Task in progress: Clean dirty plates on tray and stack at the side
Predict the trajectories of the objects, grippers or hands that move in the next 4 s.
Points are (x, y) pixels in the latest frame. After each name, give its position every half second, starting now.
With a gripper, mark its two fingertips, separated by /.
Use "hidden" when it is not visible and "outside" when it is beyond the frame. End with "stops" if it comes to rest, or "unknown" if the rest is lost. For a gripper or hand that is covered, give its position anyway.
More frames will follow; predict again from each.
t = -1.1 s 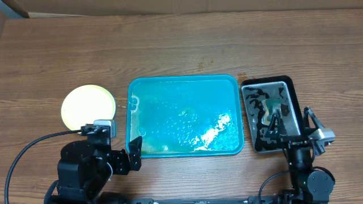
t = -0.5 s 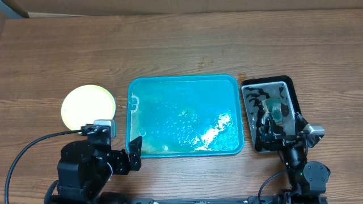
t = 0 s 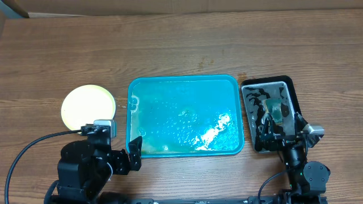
robot's left gripper: (108, 137)/(140, 138) (105, 137)/(137, 138) (109, 131)/(138, 131) (110, 115)/(139, 118) (113, 118)/(142, 122) stops

